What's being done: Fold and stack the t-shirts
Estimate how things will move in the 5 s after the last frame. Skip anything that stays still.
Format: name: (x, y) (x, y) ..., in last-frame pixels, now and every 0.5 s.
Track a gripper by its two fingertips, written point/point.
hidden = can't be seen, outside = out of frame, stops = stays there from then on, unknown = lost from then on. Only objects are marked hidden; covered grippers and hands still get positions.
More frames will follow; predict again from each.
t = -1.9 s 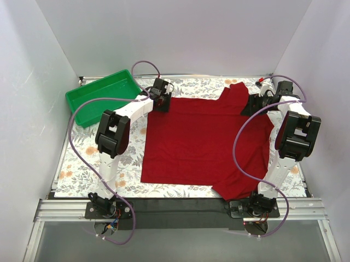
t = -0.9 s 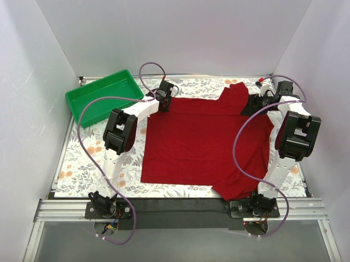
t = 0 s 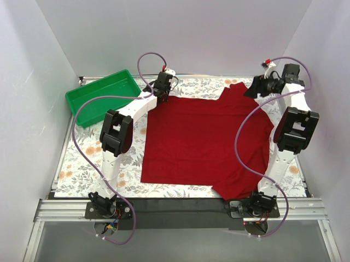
robot's left gripper: (159, 96)/(160, 97) (158, 99)/(160, 99) (158, 100)/(159, 101) (157, 104)/(158, 104) stops
robot's right gripper: (244, 94)/(252, 91) (240, 89)/(249, 90) (244, 89)/(249, 90) (244, 93)/(245, 93) (241, 103)/(243, 102) (245, 112)/(252, 109) (246, 107)/(253, 108) (246, 111)/(252, 111) (246, 112)/(251, 113) (246, 112)/(249, 113) (247, 114)/(247, 114)

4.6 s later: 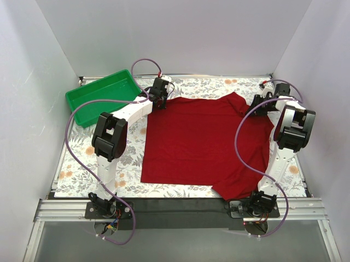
red t-shirt: (208, 143) (208, 143) (208, 143) (206, 138) (210, 126) (219, 106) (219, 103) (207, 130) (197, 142) (199, 135) (198, 137)
robot's left gripper: (158, 104)/(160, 105) (158, 104)/(160, 105) (157, 102)/(158, 103) (151, 90)/(153, 90) (143, 80)/(145, 80) (118, 56)/(120, 56) (100, 49)/(103, 50) (136, 70)/(138, 70) (148, 86)/(150, 86) (145, 80)/(147, 80) (147, 80)/(149, 80)
robot's right gripper: (245, 114)/(248, 114) (247, 113)/(248, 114) (254, 99)/(255, 99) (267, 77)/(268, 77) (279, 63)/(280, 63) (334, 16)/(337, 15) outside (281, 65)/(282, 64) (254, 85)/(255, 85) (258, 68)/(259, 68) (253, 74)/(254, 73)

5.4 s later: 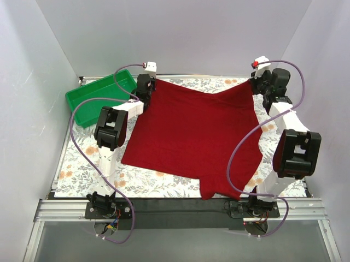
red t-shirt: (197, 138) (196, 141) (196, 142) (196, 143) (195, 143) (195, 143) (194, 145) (193, 146) stops
robot's left gripper: (148, 78)/(150, 79) (148, 88)/(150, 88) (147, 86)/(149, 86) (146, 88)/(148, 88) (144, 87)/(146, 88) (142, 86)/(144, 86) (140, 90)/(142, 90) (139, 94)/(140, 94) (138, 96)/(140, 97) stops
robot's right gripper: (250, 81)/(251, 81) (245, 89)/(246, 89) (245, 96)/(246, 95) (247, 100)/(248, 99) (250, 105)/(251, 104) (254, 106)/(255, 105) (255, 108)/(256, 107) (254, 115)/(255, 115) (254, 117)/(255, 116) (253, 120)/(254, 119) (251, 122)/(252, 121)

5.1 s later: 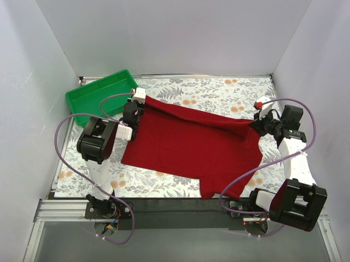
robot's left gripper: (136, 100)/(139, 100) (130, 100)/(140, 102) (131, 102)/(142, 103) (135, 106)/(145, 106) (137, 106)/(147, 106) (142, 106)/(152, 106) (145, 106)/(156, 107) (132, 97)/(145, 97) (121, 115)/(137, 115) stops
robot's right gripper: (249, 124)/(250, 124) (246, 129)/(247, 128) (245, 133)/(245, 133) (243, 139)/(243, 138) (243, 141)/(243, 140) (235, 150)/(236, 149) (237, 162)/(241, 148) (225, 142)/(233, 137) (222, 135)/(229, 131) (222, 133)/(227, 131) (223, 131)/(223, 131)

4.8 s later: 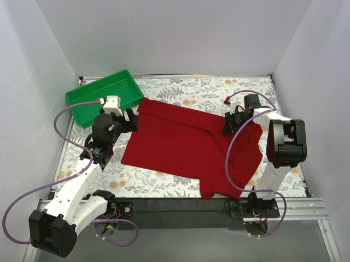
robot's right gripper: (223, 132)/(224, 132) (216, 138)/(217, 137) (207, 154)/(209, 148) (207, 149)/(209, 142) (204, 149)/(207, 143) (205, 147)/(206, 146) (200, 145)/(200, 144) (196, 149)/(198, 145) (240, 122)/(247, 119) (249, 123)/(257, 122) (254, 122)/(255, 122)

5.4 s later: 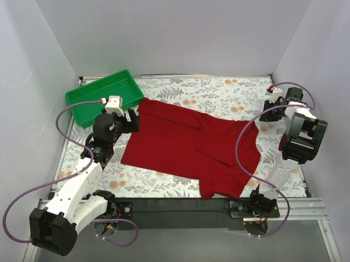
red t-shirt: (192, 148) (192, 148) (192, 148) (194, 148) (201, 144) (208, 141) (212, 140) stops
robot's left gripper: (124, 116)/(139, 117) (124, 116)/(140, 117) (124, 117)/(140, 117) (124, 117)/(140, 117) (125, 117)/(140, 118) (125, 118)/(141, 118) (125, 118)/(141, 119) (126, 117)/(144, 118) (162, 134)/(172, 152) (160, 150)/(168, 168) (172, 147)/(181, 164)
robot's right gripper: (259, 120)/(262, 119) (251, 122)/(258, 122) (251, 123)/(254, 123) (256, 122)/(257, 122) (264, 116)/(265, 116) (269, 111)/(270, 111) (270, 108)/(276, 108) (266, 112)/(282, 108) (245, 157)/(249, 141) (236, 184)/(233, 168) (235, 179)/(235, 173)

